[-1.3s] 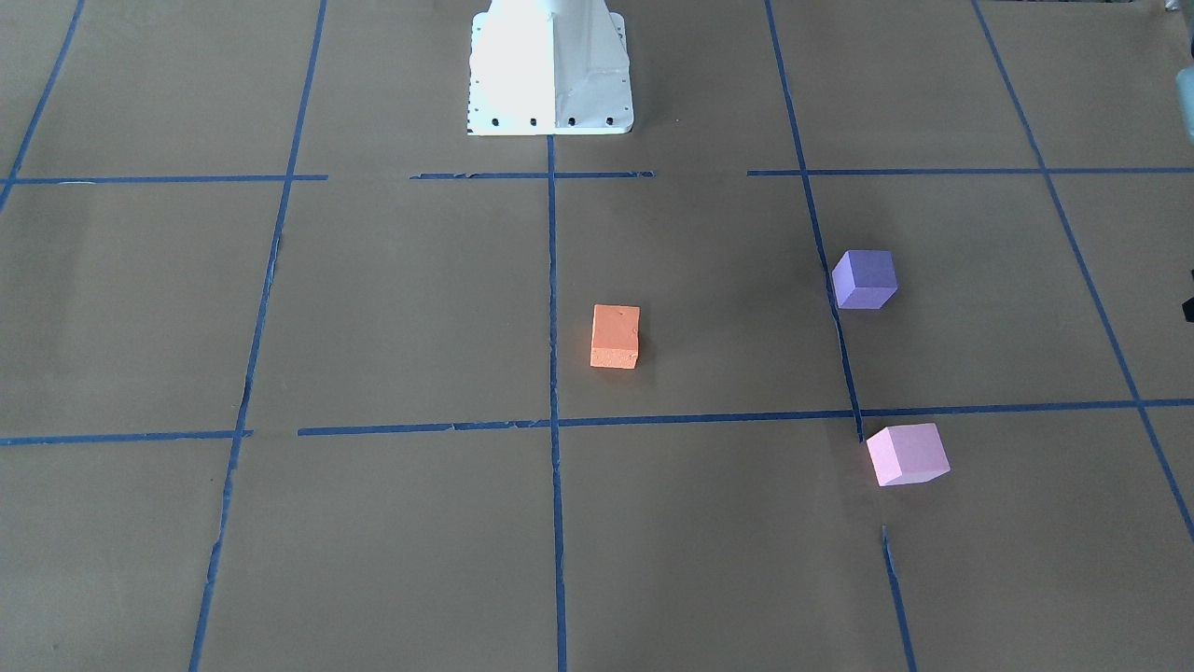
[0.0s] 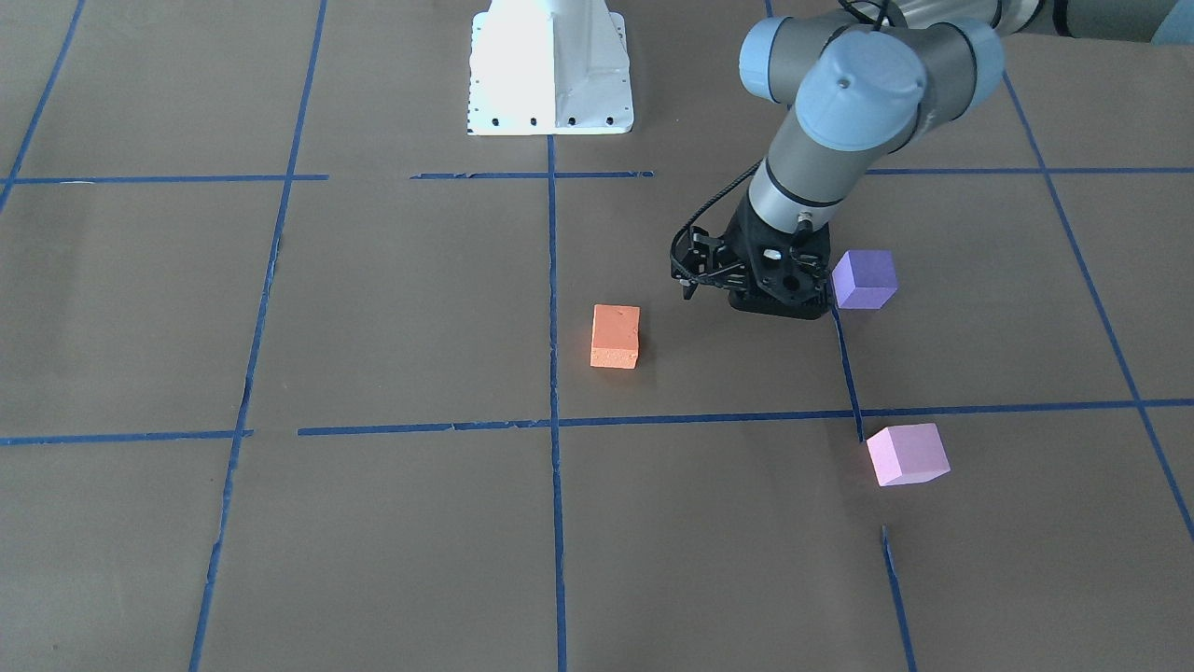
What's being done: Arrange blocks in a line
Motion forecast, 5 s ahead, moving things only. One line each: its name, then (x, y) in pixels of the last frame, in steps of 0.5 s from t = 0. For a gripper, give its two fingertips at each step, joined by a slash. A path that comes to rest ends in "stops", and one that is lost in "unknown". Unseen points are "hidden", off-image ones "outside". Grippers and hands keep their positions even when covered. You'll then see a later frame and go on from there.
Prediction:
orange block: (614, 336) (614, 336) (614, 336) (614, 336) (614, 336) (614, 336) (645, 335) (692, 333) (742, 333) (802, 337) (862, 340)
robot's left gripper: (764, 305)/(691, 295) (694, 299)/(624, 298) (661, 301)/(594, 302) (654, 316)/(589, 317) (654, 331)/(590, 331) (650, 332)/(587, 331) (637, 335)/(593, 335) (662, 325)/(625, 324) (775, 327)/(738, 331) (870, 328)/(834, 333) (902, 329)/(868, 331)

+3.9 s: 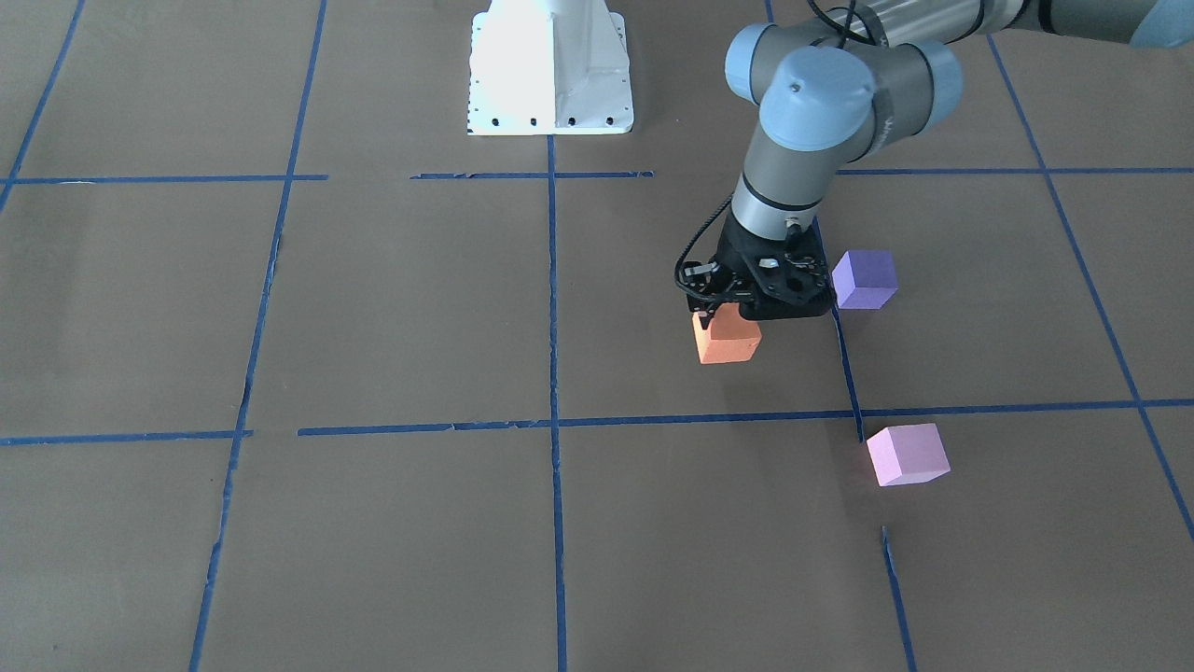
orange block: (726, 332) (786, 336) (846, 339) (886, 343) (884, 349) stops
robot's left gripper: (739, 322)/(702, 325) (849, 332)/(813, 337) (899, 325)/(863, 328) (904, 341)/(869, 342) (907, 351)/(873, 352) (910, 352)/(868, 352) (921, 350)/(858, 349) (978, 360)/(908, 353) (1122, 365)/(1036, 348) outside outside

